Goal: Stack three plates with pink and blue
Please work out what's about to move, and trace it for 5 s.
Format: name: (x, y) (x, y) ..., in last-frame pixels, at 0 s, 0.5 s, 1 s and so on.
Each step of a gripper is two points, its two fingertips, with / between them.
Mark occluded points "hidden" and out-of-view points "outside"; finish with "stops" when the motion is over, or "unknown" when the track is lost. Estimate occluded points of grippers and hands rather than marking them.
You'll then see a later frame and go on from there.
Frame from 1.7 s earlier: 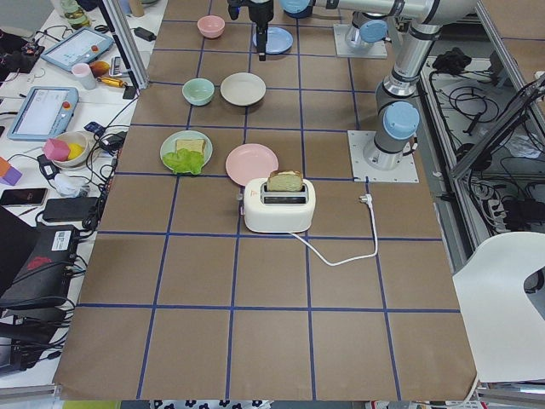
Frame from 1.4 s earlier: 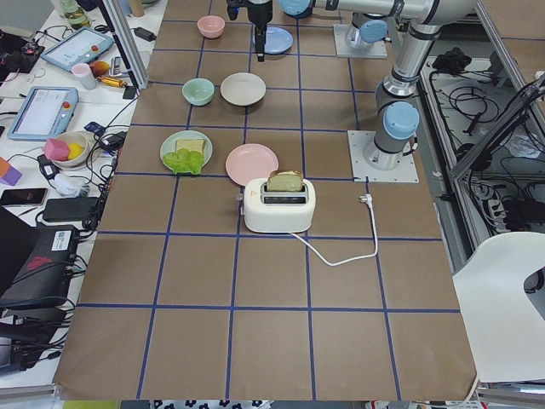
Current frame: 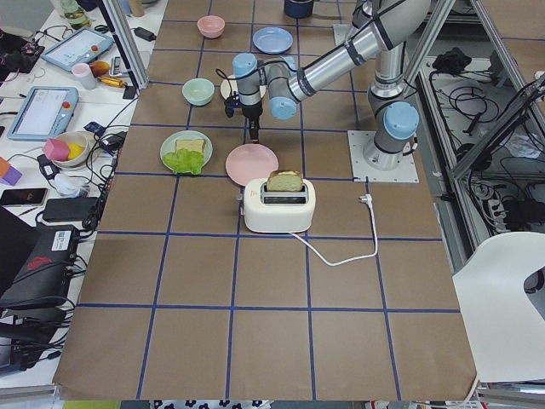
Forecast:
pink plate: (252, 164) (254, 161) (248, 146) (242, 128) (241, 99) (240, 83) (241, 82) (242, 86) stops
blue plate: (272, 40) (272, 40) (272, 40) (272, 40) (272, 40) (272, 40) (272, 40) (272, 40) (271, 39) (260, 33) (250, 27)
right gripper: (255, 143)/(255, 139) (257, 144)/(257, 141) (252, 127)/(252, 125) (247, 109)/(247, 106) (244, 81)/(244, 78) (243, 66)/(243, 63) (243, 64)/(243, 61) (244, 63)/(244, 60) (247, 62)/(247, 58) (259, 59)/(259, 54) (270, 55)/(270, 51)

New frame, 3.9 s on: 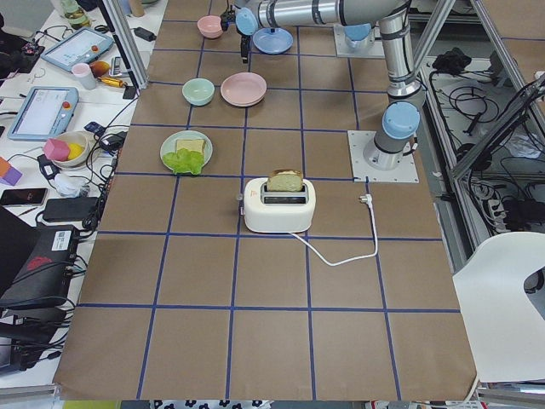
blue plate: (272, 40) (262, 34) (252, 29) (243, 39) (236, 67) (237, 75) (240, 79) (243, 83) stops
right gripper: (245, 63)/(245, 59) (257, 59)/(256, 55) (268, 56)/(268, 51) (273, 55)/(272, 51) (270, 57)/(270, 53) stops
left gripper: outside outside outside (247, 27)/(247, 25) (242, 53)/(243, 51) (244, 61)/(245, 58) (247, 64)/(248, 62) (246, 62)/(247, 59) (236, 46)/(236, 43) outside outside

